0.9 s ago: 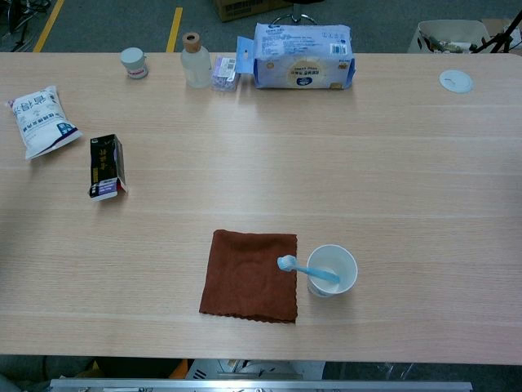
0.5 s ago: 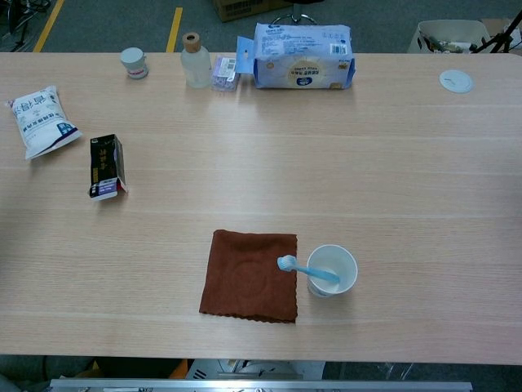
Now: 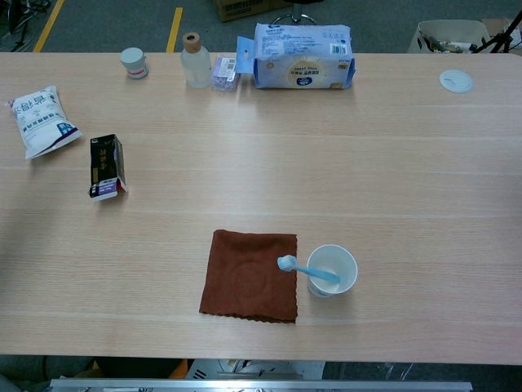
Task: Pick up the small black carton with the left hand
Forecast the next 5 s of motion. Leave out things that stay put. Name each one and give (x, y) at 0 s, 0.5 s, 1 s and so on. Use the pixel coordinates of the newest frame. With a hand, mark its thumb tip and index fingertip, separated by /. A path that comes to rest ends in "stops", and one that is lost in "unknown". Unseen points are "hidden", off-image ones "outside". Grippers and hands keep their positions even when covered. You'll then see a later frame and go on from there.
small black carton: (107, 167) (107, 167) (107, 167) (107, 167) (107, 167) (107, 167) (107, 167) (109, 166) (117, 162) stops
left robot hand: outside (7, 156)/(22, 110) (50, 173)/(54, 99) (71, 175)/(81, 103) (75, 176)/(89, 107) (77, 181)/(96, 116) (81, 185)/(100, 121) (95, 187)/(117, 125) (114, 182)/(138, 121) (137, 180)/(162, 119) (138, 174)/(160, 113)

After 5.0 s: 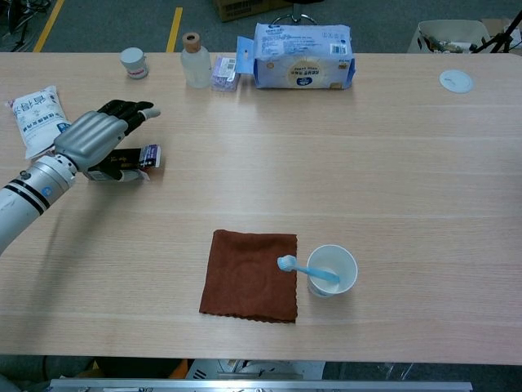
small black carton: (121, 163) (121, 163) (121, 163) (121, 163) (121, 163) (121, 163) (120, 162) (112, 153) (96, 138) (84, 133) (110, 181)
black bottle with red cap: hidden hidden hidden hidden hidden hidden hidden hidden (133, 154) (147, 154) (150, 154)
left robot hand: (138, 174)/(160, 113) (104, 179)/(123, 127) (91, 178)/(108, 138) (90, 178)/(105, 144) (90, 176)/(106, 146) (89, 174)/(106, 148) (88, 171)/(104, 147) (77, 154)/(96, 130) (56, 137)/(82, 111) (42, 132)/(69, 104) (62, 180)/(86, 149)

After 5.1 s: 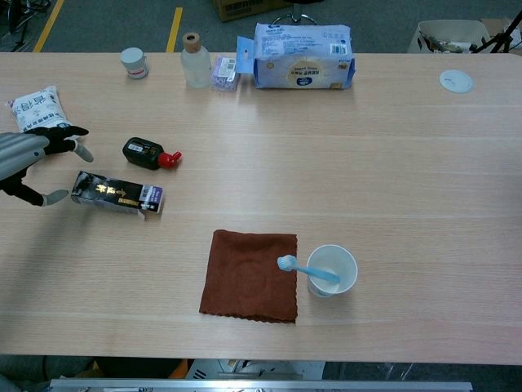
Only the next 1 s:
left robot hand: (68, 192)/(91, 160) (52, 153)/(69, 115) outside

